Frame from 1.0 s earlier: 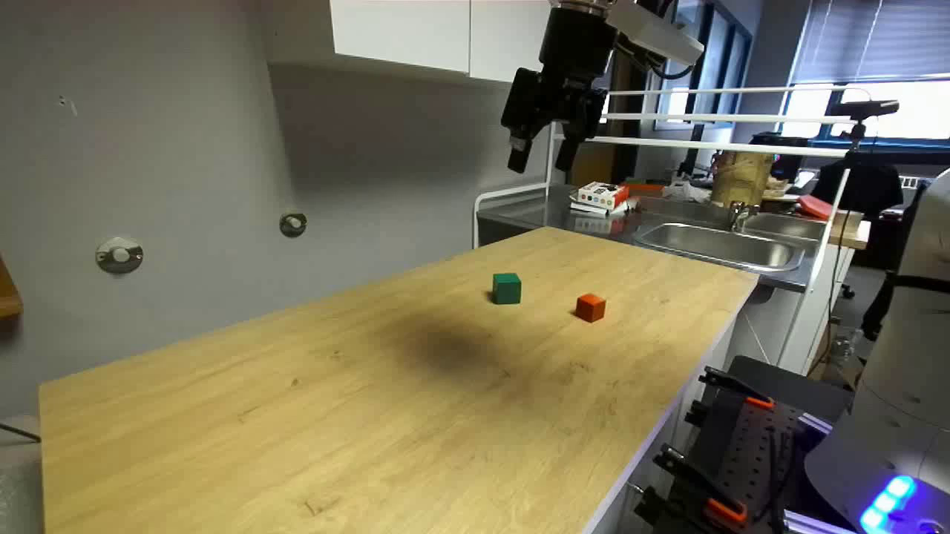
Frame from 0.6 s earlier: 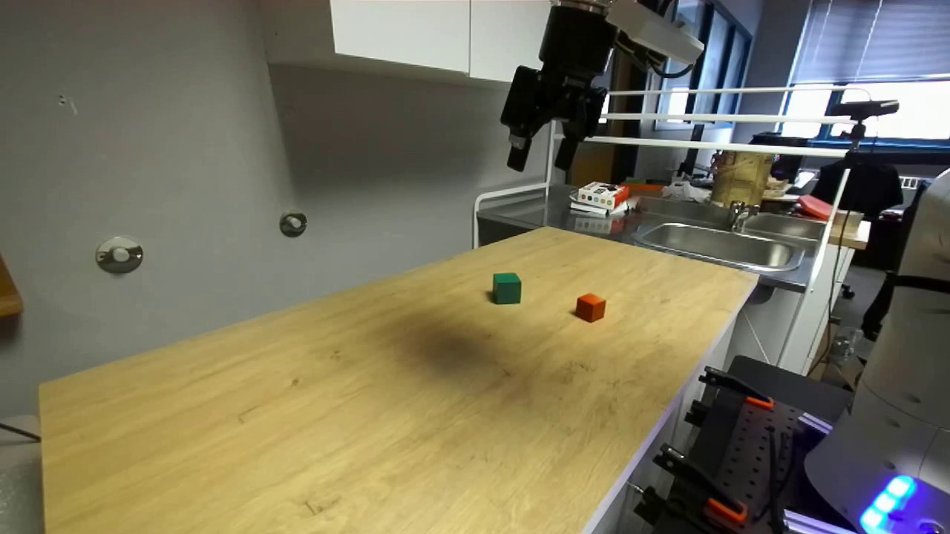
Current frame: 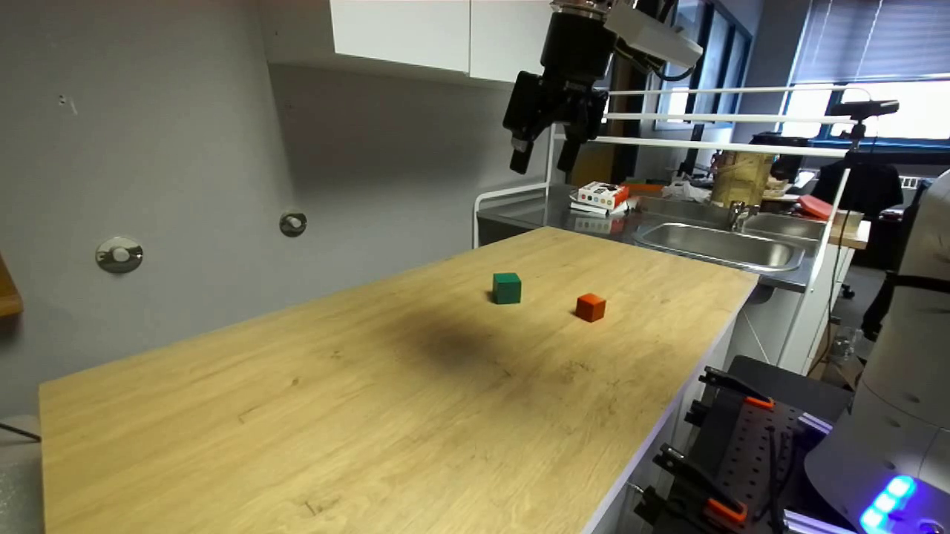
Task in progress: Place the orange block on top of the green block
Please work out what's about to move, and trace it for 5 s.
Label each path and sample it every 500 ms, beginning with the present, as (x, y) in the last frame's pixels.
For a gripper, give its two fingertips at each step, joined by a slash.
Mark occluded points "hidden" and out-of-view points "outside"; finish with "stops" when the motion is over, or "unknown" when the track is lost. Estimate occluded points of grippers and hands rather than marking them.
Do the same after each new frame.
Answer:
orange block: (591, 307) (591, 307) (591, 307) (591, 307) (591, 307) (591, 307) (591, 307) (591, 307) (593, 306) (588, 292) (551, 251)
gripper: (562, 168)/(520, 169) (584, 189)/(542, 189) (611, 233)/(570, 232) (630, 278)/(588, 277) (625, 291)/(584, 292) (606, 281)/(566, 284) (601, 286)/(561, 291) (610, 295)/(569, 300) (616, 311)/(586, 316) (602, 300)/(583, 303) (561, 254)/(543, 257)

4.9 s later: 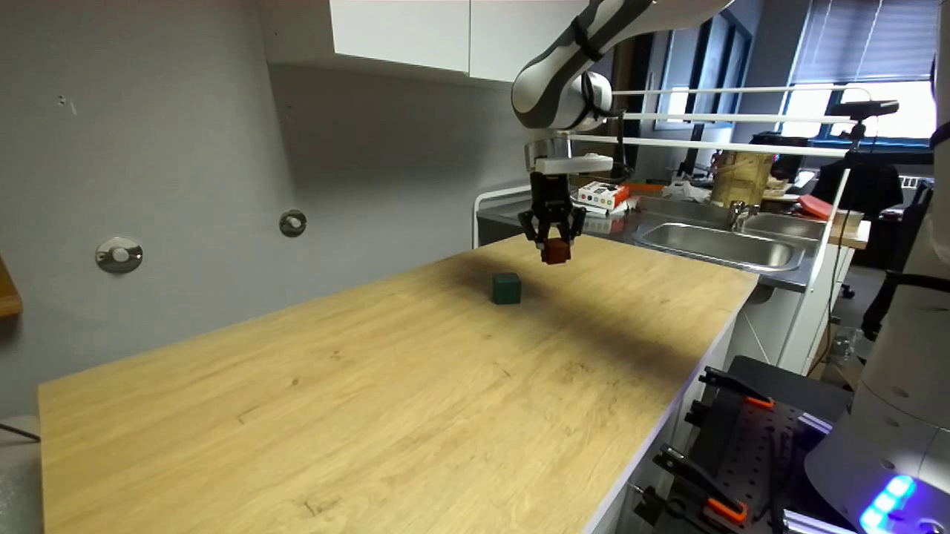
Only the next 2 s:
orange block: (555, 251) (523, 250) (505, 257) (504, 264) (501, 267)
gripper: (566, 259)/(548, 261) (533, 251)/(515, 254) (512, 263)/(495, 267) (515, 271)/(498, 274) (519, 270)/(496, 276)

